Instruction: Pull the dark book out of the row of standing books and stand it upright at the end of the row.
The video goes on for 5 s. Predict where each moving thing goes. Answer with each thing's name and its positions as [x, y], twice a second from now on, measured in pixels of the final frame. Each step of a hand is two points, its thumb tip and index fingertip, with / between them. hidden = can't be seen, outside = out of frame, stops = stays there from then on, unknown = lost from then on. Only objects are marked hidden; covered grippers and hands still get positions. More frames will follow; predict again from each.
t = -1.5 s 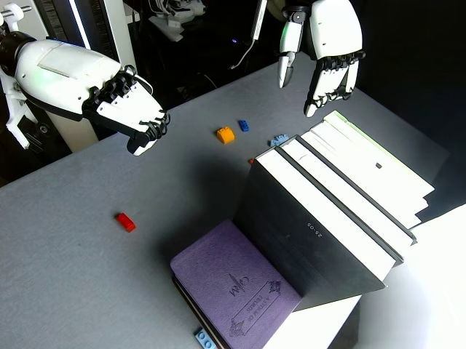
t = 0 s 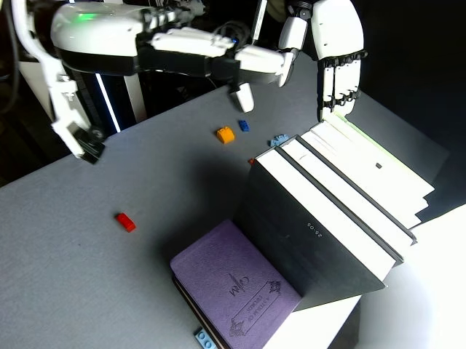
black hardcover book: [310, 224] [310, 224] [310, 224] [307, 217] [303, 210] [297, 201] [283, 179] [272, 164] [272, 164] [271, 163] [262, 166]
left robot hand: [248, 110]/[282, 76] [277, 129]/[320, 108] [307, 149]/[357, 140] [289, 137]/[335, 136] [270, 126]/[314, 132] [250, 113]/[291, 125] [223, 95]/[262, 107] [204, 80]/[241, 92] [202, 79]/[238, 89] [205, 84]/[245, 93] [203, 96]/[235, 105]

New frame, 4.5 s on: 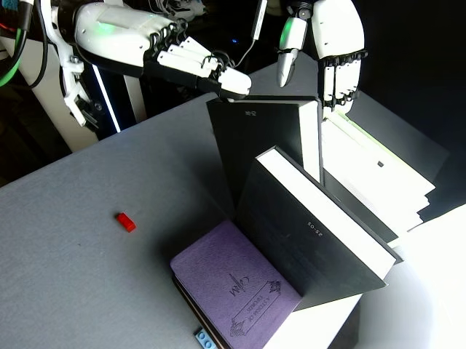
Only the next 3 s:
black hardcover book: [271, 163] [262, 166] [254, 170] [245, 173] [237, 176] [235, 177] [233, 178]
left robot hand: [205, 84]/[245, 93] [203, 96]/[235, 105] [200, 108]/[225, 117] [193, 118]/[214, 131] [180, 122]/[197, 142] [164, 117]/[176, 144] [149, 112]/[154, 146]
right robot hand: [281, 86]/[325, 119] [281, 86]/[325, 120] [281, 86]/[325, 120] [281, 86]/[325, 121] [282, 86]/[323, 120] [283, 87]/[320, 120] [283, 87]/[316, 119]

